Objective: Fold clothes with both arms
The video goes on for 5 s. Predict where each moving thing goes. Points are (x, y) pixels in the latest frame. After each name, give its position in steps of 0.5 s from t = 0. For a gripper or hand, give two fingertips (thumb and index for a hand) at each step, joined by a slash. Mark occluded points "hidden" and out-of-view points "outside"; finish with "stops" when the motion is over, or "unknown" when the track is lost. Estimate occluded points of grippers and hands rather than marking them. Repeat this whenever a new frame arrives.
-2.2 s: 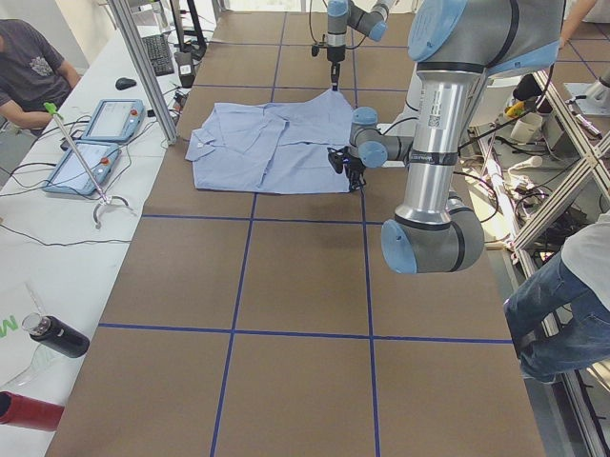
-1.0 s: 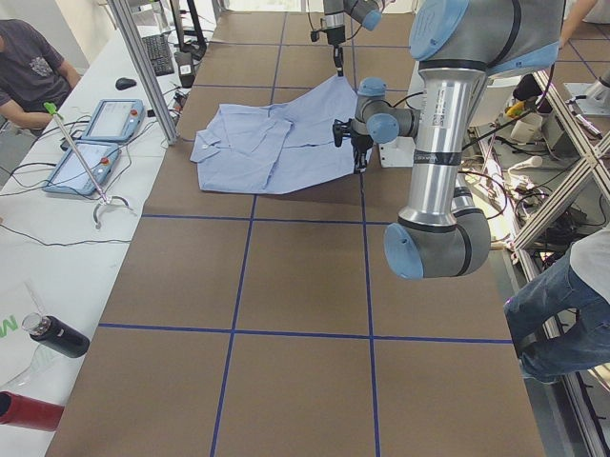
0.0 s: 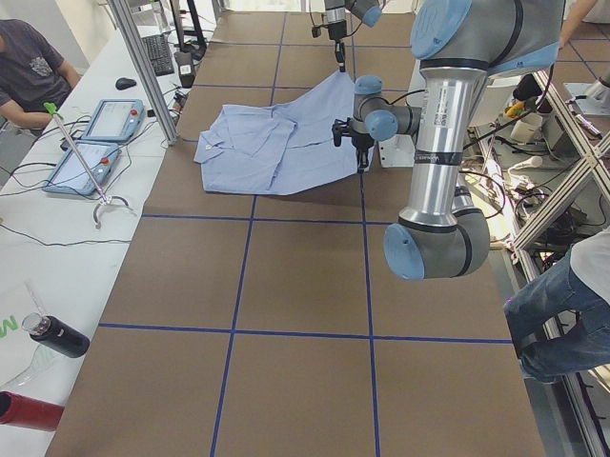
robot's left gripper: (360, 173)/(360, 173) (356, 174)/(356, 174) (355, 175)/(355, 175) (356, 175)/(356, 175) (357, 173)/(357, 172) (357, 167)/(357, 167) (357, 167)/(357, 166) (355, 168)/(355, 168) (353, 169)/(353, 169) (353, 168)/(353, 167) (356, 160)/(356, 160)
robot's right gripper: (343, 73)/(343, 72) (342, 75)/(342, 75) (340, 75)/(340, 75) (339, 75)/(339, 75) (338, 74)/(338, 74) (336, 72)/(336, 72) (335, 71)/(335, 71) (332, 69)/(332, 69) stops

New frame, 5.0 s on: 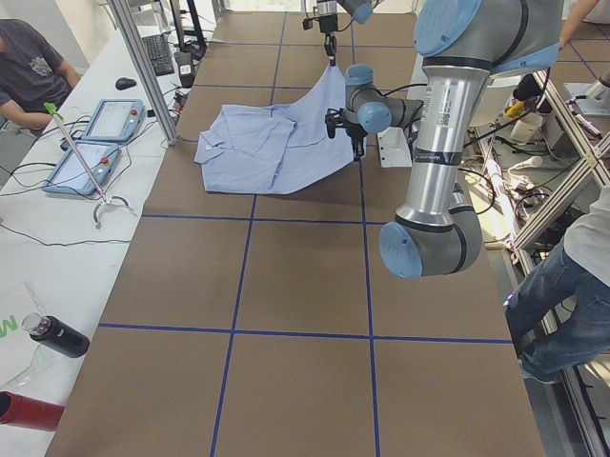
light blue shirt: (279, 140) (287, 137) (295, 133) (297, 133) (294, 136) (291, 138) (283, 141) (277, 141) (272, 140) stops
robot's left gripper: (356, 161)/(356, 161) (361, 154)/(361, 154) (369, 150)/(369, 149) (375, 149)/(375, 149) (371, 148)/(371, 148) (356, 150)/(356, 149) (320, 146)/(320, 146) (291, 152)/(291, 152) (269, 153)/(269, 152) (246, 162)/(246, 162) (235, 169)/(235, 169)
robot's right gripper: (333, 66)/(333, 66) (342, 61)/(342, 61) (354, 56)/(354, 55) (358, 55)/(358, 55) (351, 61)/(351, 61) (332, 62)/(332, 62) (311, 66)/(311, 66) (287, 67)/(287, 67) (272, 67)/(272, 67) (265, 69)/(265, 69) (253, 73)/(254, 73)

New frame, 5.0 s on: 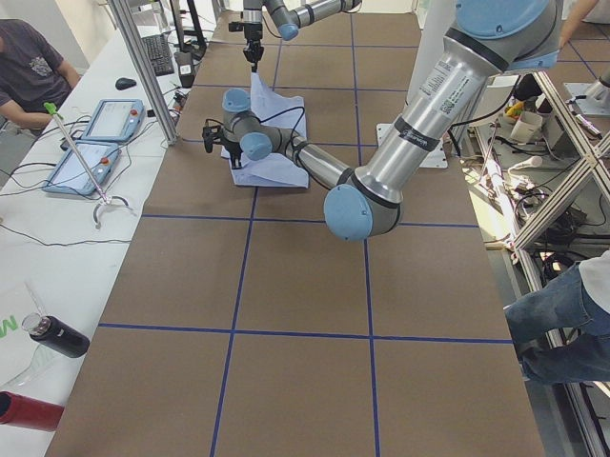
robot's left gripper: (235, 169)/(235, 169) (234, 174)/(234, 174) (233, 180)/(233, 179) (233, 178)/(233, 178) (233, 179)/(232, 172) (234, 179)/(232, 159) (237, 168)/(235, 148) stops
robot's right gripper: (254, 73)/(255, 73) (248, 76)/(248, 76) (248, 78)/(248, 78) (248, 78)/(248, 78) (246, 79)/(249, 78) (253, 78)/(262, 74) (280, 88)/(288, 83) (290, 101)/(297, 95) (292, 103)/(297, 98) (294, 102)/(295, 101) (304, 94)/(304, 93)

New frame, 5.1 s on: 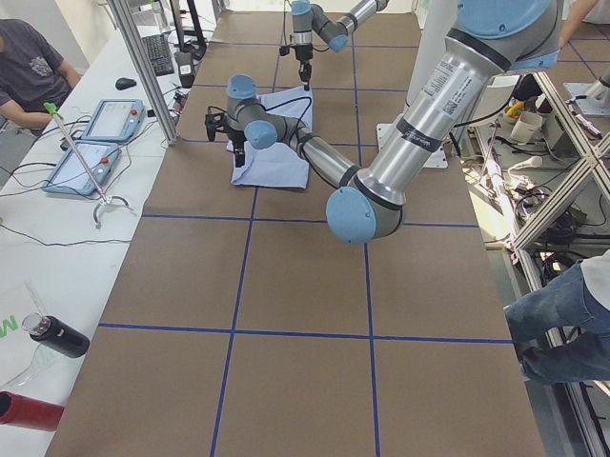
light blue shirt: (273, 140) (295, 129) (318, 119) (323, 118) (323, 120) (323, 120) (323, 120) (322, 119) (321, 120) (318, 123) (310, 127)
robot's left gripper: (238, 166)/(236, 146) (239, 167)/(236, 146) (241, 165)/(238, 144) (255, 164)/(253, 143) (311, 154)/(306, 135) (333, 159)/(327, 141) (332, 167)/(326, 150) (327, 166)/(323, 156) (325, 164)/(323, 160) (315, 158)/(315, 157) (277, 159)/(277, 159)
robot's right gripper: (307, 91)/(307, 91) (337, 83)/(337, 83) (366, 80)/(366, 80) (367, 79)/(367, 77) (333, 66)/(334, 65) (321, 57)/(322, 58) (319, 57)/(321, 58) stops

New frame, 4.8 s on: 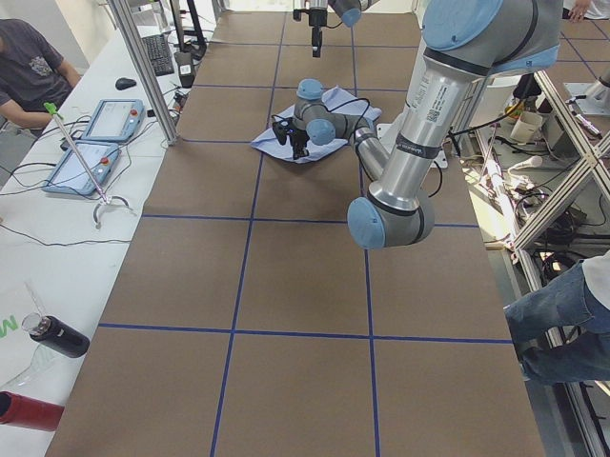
light blue shirt: (315, 125) (301, 132) (284, 135) (279, 137) stops
robot's left gripper: (294, 159)/(294, 159) (248, 156)/(248, 155) (221, 146)/(221, 146) (215, 144)/(215, 143) (215, 156)/(211, 137) (232, 173)/(229, 151) (237, 177)/(235, 155) stops
robot's right gripper: (315, 58)/(318, 58) (313, 55)/(315, 56) (310, 55)/(313, 55) (305, 59)/(308, 59) (293, 78)/(294, 73) (287, 107)/(286, 95) (284, 125)/(282, 111) (287, 129)/(283, 113) (289, 127)/(285, 112) (286, 121)/(281, 105) (284, 111)/(278, 95)

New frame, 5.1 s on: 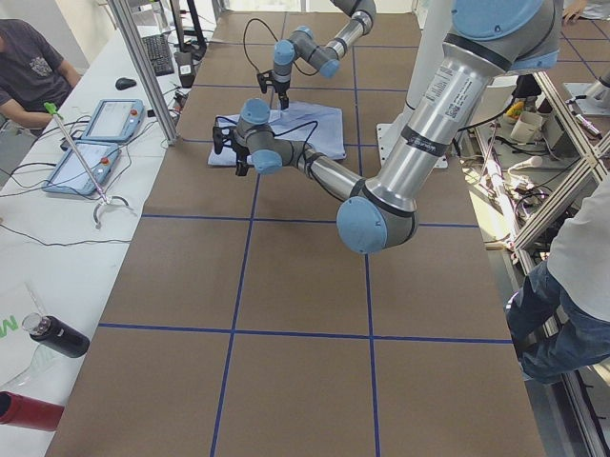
bystander's hand: (564, 15)/(564, 23) (564, 20)/(563, 27) (563, 25)/(561, 30) (562, 29)/(560, 34) stops
robot's left gripper: (238, 174)/(236, 152) (238, 171)/(236, 149) (238, 172)/(236, 150) (239, 172)/(237, 150) (240, 172)/(238, 150) (240, 172)/(238, 150) (241, 170)/(239, 148) (242, 165)/(240, 143) (256, 156)/(255, 134) (302, 155)/(298, 134) (328, 157)/(323, 139)
robot's right gripper: (283, 109)/(278, 93) (281, 103)/(275, 88) (293, 116)/(284, 102) (299, 119)/(290, 106) (302, 121)/(293, 107) (301, 118)/(292, 104) (292, 106)/(284, 92) (286, 97)/(279, 83) (287, 88)/(281, 77) (295, 82)/(292, 72) (302, 84)/(300, 75)

